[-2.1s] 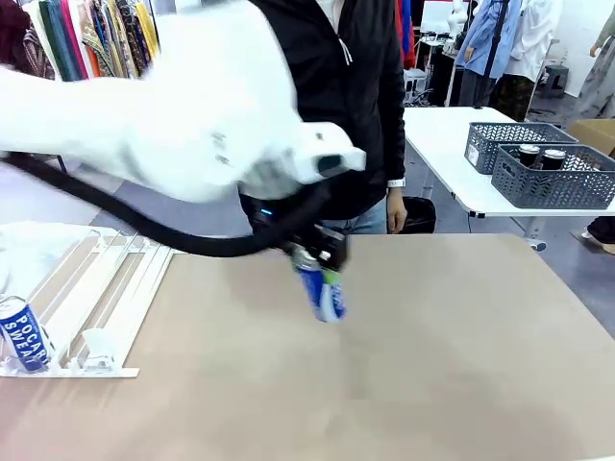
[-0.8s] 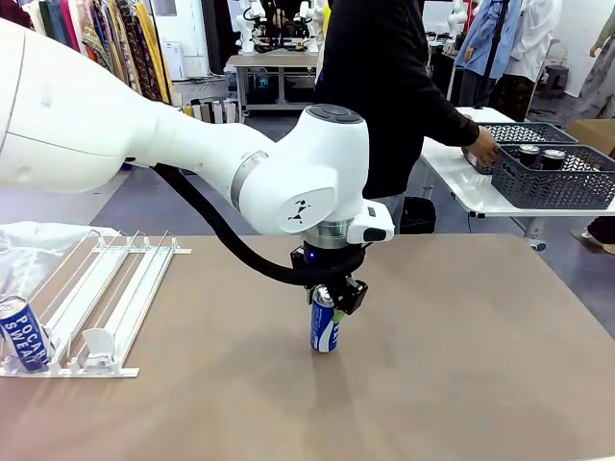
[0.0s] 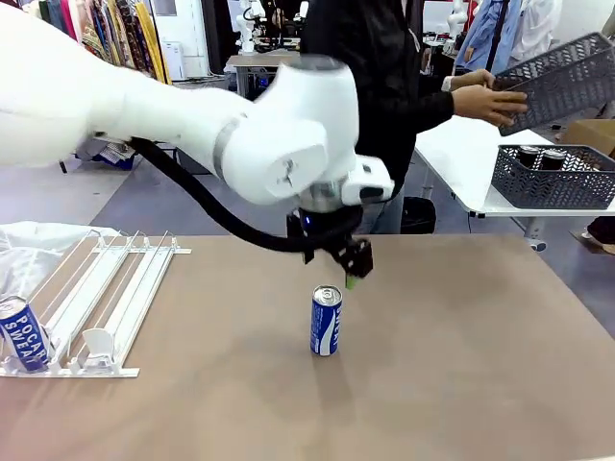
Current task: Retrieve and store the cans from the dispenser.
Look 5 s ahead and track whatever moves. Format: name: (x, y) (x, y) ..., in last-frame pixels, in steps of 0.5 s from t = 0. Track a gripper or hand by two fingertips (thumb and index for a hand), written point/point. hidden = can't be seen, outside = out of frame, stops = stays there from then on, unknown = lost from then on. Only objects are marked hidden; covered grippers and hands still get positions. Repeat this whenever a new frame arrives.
blue Pocari Sweat can: (326, 321) (326, 321) (326, 321) (326, 321) (326, 321) (326, 321) (326, 321) (336, 308) (376, 276) (480, 220) (488, 254)
gray perforated plastic basket: (555, 85) (505, 221) (501, 281) (503, 289) stops
human hand on the left: (525, 96)/(527, 109) (440, 180)/(440, 206) (430, 217)/(428, 247) (354, 225)/(350, 240) outside (291, 236)/(285, 246) (328, 234)/(320, 257) (351, 256)/(337, 284) (394, 261)/(386, 288) (486, 193)/(503, 220) (469, 222)/(490, 244)
human hand on the right: (487, 84)/(498, 82) (484, 175)/(499, 170) (499, 214)/(507, 227) (420, 221)/(419, 230) (389, 233)/(394, 242) (385, 236)/(391, 245) (389, 235)/(396, 243) (398, 234)/(405, 242) (408, 234)/(415, 241) outside outside
robot's left gripper: (348, 294)/(310, 269) (286, 201)/(246, 196) outside outside outside outside outside outside outside (5, 301)/outside (32, 304)/outside

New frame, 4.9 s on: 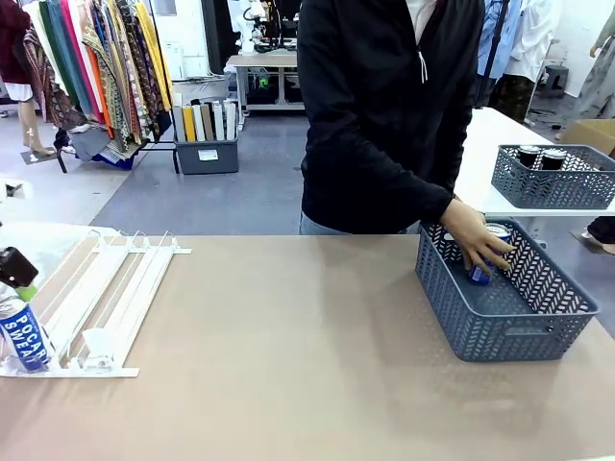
blue Pocari Sweat can: (23, 334) (23, 334) (23, 334) (23, 334) (19, 332) (8, 325) (1, 311) (14, 304) (110, 291) (304, 292) (308, 303)
human hand on the left: (489, 225)/(514, 249) (386, 212)/(393, 227) (299, 217)/(293, 227) (256, 237)/(249, 247) (251, 237)/(244, 248) outside outside outside (322, 235)/(315, 246) outside outside
human hand on the right: outside outside (376, 236)/(383, 246) (368, 234)/(375, 245) (374, 234)/(381, 244) (386, 235)/(393, 244) (405, 235)/(411, 244) outside outside (404, 237)/(409, 246) (404, 237)/(409, 246)
robot's left gripper: (28, 299)/outside (35, 320)/outside (41, 324)/outside (35, 331)/(3, 327) (33, 332)/(4, 329) (5, 316)/outside outside outside (117, 268)/(86, 260) (313, 294)/(289, 280) (322, 306)/(299, 293)

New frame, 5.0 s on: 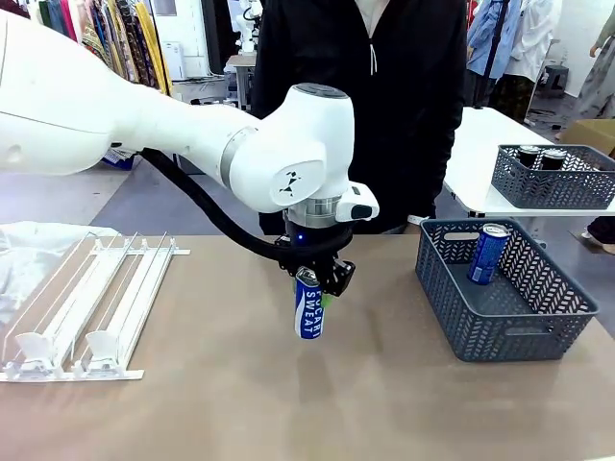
blue Pocari Sweat can: (308, 303) (306, 307) (312, 311) (309, 312) (309, 316) (334, 299) (358, 282) (383, 268) (409, 264) (435, 260) (456, 257)
human hand on the left: outside outside outside outside outside outside outside (377, 232)/(368, 257) (361, 225)/(354, 244) (346, 218)/(340, 231) (330, 214)/(324, 223)
human hand on the right: (404, 237)/(409, 246) (409, 236)/(415, 245) (406, 235)/(412, 244) (405, 235)/(410, 244) (403, 235)/(408, 244) (403, 235)/(409, 243) (403, 235)/(409, 243) (401, 234)/(408, 242) (394, 234)/(401, 242) (386, 234)/(393, 243) (383, 234)/(390, 242)
robot's left gripper: (322, 306)/(299, 293) (319, 310)/(296, 296) (326, 313)/(303, 300) (323, 314)/(301, 301) (330, 313)/(295, 294) (308, 261)/(266, 248) (88, 157)/(75, 194) outside outside stops

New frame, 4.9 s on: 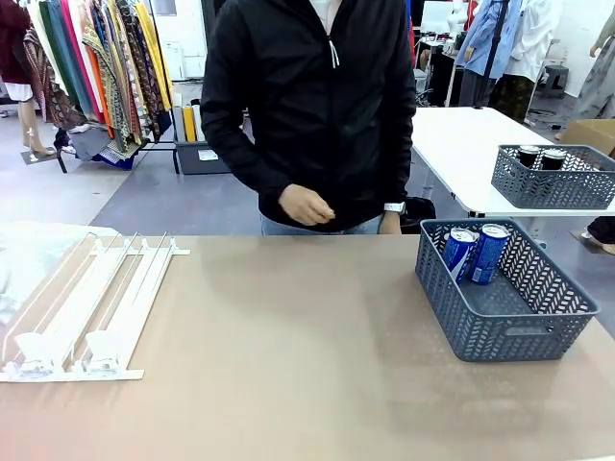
blue Pocari Sweat can: (488, 254) (488, 254) (488, 254) (488, 252) (492, 227) (502, 139) (484, 95) hidden (487, 144) stops
blue Pocari Sweat can: (456, 257) (456, 257) (456, 257) (457, 256) (467, 232) (496, 146) (496, 101) hidden (499, 151) stops
gray perforated plastic basket: (503, 289) (503, 289) (503, 289) (504, 287) (516, 257) (539, 152) (518, 108) (490, 147) (509, 148) (517, 149) (517, 149)
human hand on the left: (333, 212)/(329, 221) (314, 222)/(308, 231) (320, 227)/(315, 237) (411, 215)/(417, 235) (452, 210)/(459, 237) (513, 137)/(519, 152) (517, 104)/(519, 114) (487, 154)/(483, 162) (442, 203)/(433, 210) (365, 230)/(356, 238) outside
human hand on the right: (381, 234)/(387, 243) (394, 232)/(401, 238) (429, 226)/(437, 232) (525, 214)/(537, 226) (519, 214)/(536, 209) (503, 119)/(524, 115) (473, 79)/(488, 72) outside (452, 118)/(454, 129) (421, 184)/(425, 191) (381, 231)/(386, 239)

